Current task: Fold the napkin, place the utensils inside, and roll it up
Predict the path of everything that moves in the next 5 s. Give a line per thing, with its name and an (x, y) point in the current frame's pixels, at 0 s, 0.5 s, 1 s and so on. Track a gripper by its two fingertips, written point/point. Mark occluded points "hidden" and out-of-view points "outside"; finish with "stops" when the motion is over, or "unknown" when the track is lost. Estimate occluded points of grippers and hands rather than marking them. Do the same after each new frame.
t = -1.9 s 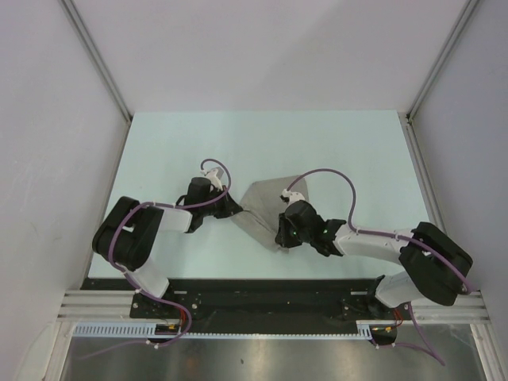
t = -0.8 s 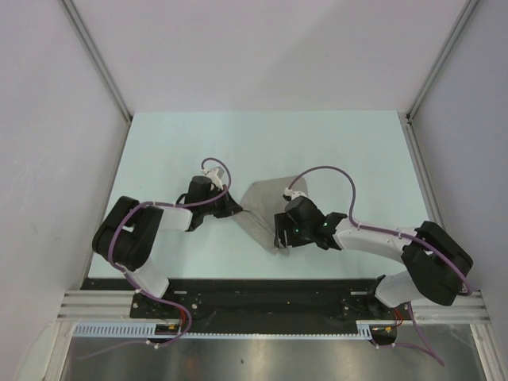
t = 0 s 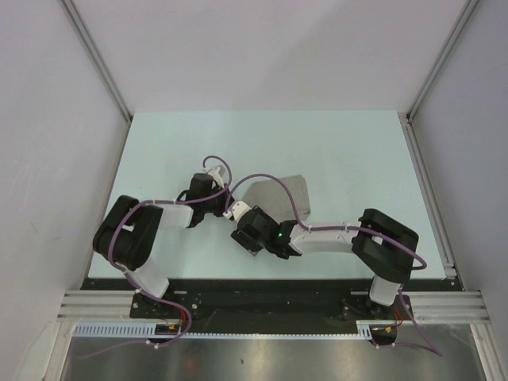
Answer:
grey cloth napkin: (275, 210) (275, 210) (274, 209) (263, 221) (262, 224) (263, 224) stops
robot's left gripper: (241, 209)/(241, 209) (241, 209)/(241, 209) (232, 204)/(242, 202) (223, 213)/(237, 210) (221, 225)/(234, 222) (232, 229)/(232, 229) stops
robot's right gripper: (249, 241)/(262, 226) (251, 235)/(261, 224) (252, 231)/(254, 230) (243, 248)/(245, 247) (246, 249)/(247, 248) (250, 248)/(252, 246) (241, 247)/(253, 234) (245, 248)/(258, 233) (243, 255)/(255, 238) (236, 254)/(248, 236) (240, 253)/(251, 237)

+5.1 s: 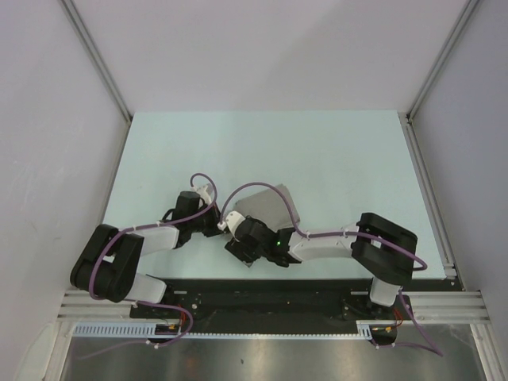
robot's left gripper: (233, 228)/(233, 228) (229, 225)/(235, 223) (217, 213)/(230, 210) (218, 225)/(229, 223) (227, 227)/(236, 226) (236, 223)/(236, 223) (238, 221)/(238, 221) (239, 220)/(239, 220) (233, 215)/(244, 212) (226, 209)/(242, 206) (234, 213)/(244, 211)
robot's right gripper: (241, 253)/(252, 237) (246, 243)/(249, 239) (245, 245)/(246, 244) (248, 243)/(249, 242) (249, 241)/(250, 242) (248, 237)/(254, 239) (249, 232)/(262, 223) (255, 247)/(269, 233) (262, 240)/(264, 239) stops

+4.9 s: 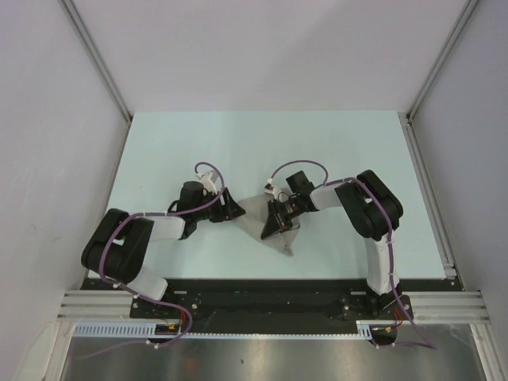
robot's left gripper: (232, 213)/(244, 211) (241, 211)/(241, 211) (242, 210)/(242, 210) (242, 210)/(242, 210) (243, 209)/(243, 209) (234, 203)/(247, 200) (227, 215)/(241, 212) (235, 218)/(235, 218) (238, 216)/(238, 216) stops
robot's right gripper: (262, 238)/(263, 238) (261, 231)/(267, 233) (248, 229)/(260, 216) (257, 233)/(266, 222) (258, 236)/(266, 226) (259, 230)/(261, 228) (253, 238)/(254, 237) (251, 237)/(256, 236) (247, 227)/(260, 216) (249, 238)/(257, 227) (250, 237)/(257, 228)

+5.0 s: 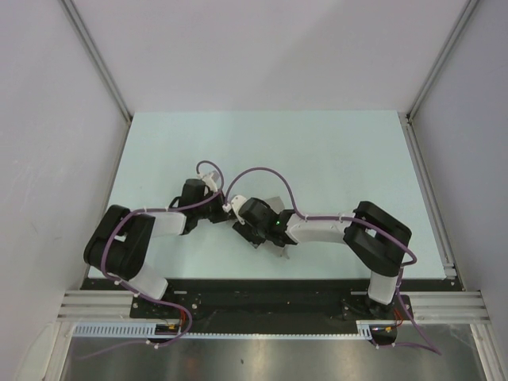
robot's left gripper: (239, 214)/(239, 214) (232, 207)/(243, 204) (219, 211)/(233, 207) (228, 212)/(239, 210) (239, 210)/(239, 210) (240, 207)/(240, 207) (241, 207)/(241, 207) (238, 205)/(246, 203) (225, 195)/(239, 191) (226, 210)/(239, 206) (234, 210)/(236, 209)
robot's right gripper: (250, 237)/(257, 228) (252, 233)/(257, 227) (254, 228)/(256, 227) (252, 229)/(253, 228) (251, 229)/(257, 227) (248, 233)/(260, 220) (252, 234)/(263, 220) (258, 227)/(267, 219) (256, 223)/(262, 219) (249, 227)/(253, 225) (250, 229)/(258, 224)

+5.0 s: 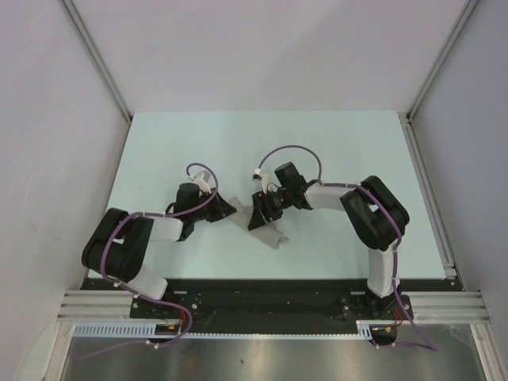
robot's left gripper: (233, 210)/(235, 209) (234, 210)/(236, 209) (235, 209)/(237, 209) (235, 209)/(238, 208) (225, 200)/(239, 196) (224, 214)/(238, 210) (232, 211)/(239, 209) (235, 210)/(238, 209) (235, 210)/(239, 209) (235, 210)/(239, 209) (230, 206)/(241, 201)
robot's right gripper: (249, 229)/(256, 224) (243, 233)/(255, 219) (242, 231)/(253, 215) (247, 228)/(255, 217) (249, 221)/(254, 217) (246, 222)/(249, 221) (245, 224)/(248, 223) (247, 220)/(259, 213) (238, 233)/(250, 218) (245, 229)/(252, 219) (247, 223)/(255, 214)

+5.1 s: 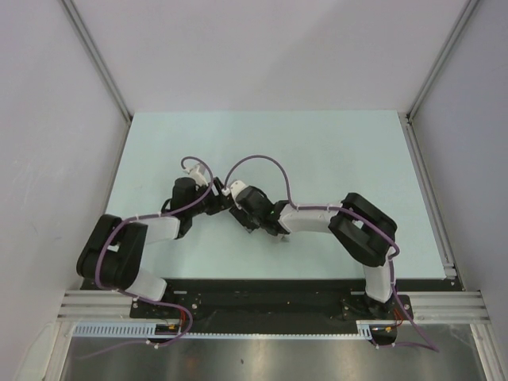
robot's left gripper: (228, 203)/(240, 198) (219, 203)/(232, 197) (226, 207)/(237, 202) (238, 207)/(239, 207) (240, 206)/(241, 205) (241, 205)/(241, 205) (241, 204)/(242, 203) (229, 195)/(239, 188) (228, 204)/(239, 198) (237, 204)/(242, 200) (237, 203)/(242, 199)
robot's right gripper: (246, 222)/(255, 213) (249, 217)/(253, 215) (246, 225)/(248, 224) (247, 224)/(253, 222) (248, 216)/(261, 205) (248, 228)/(258, 213) (250, 224)/(260, 211) (254, 215)/(260, 211) (253, 214)/(257, 212) (248, 218)/(257, 212) (247, 222)/(259, 211)

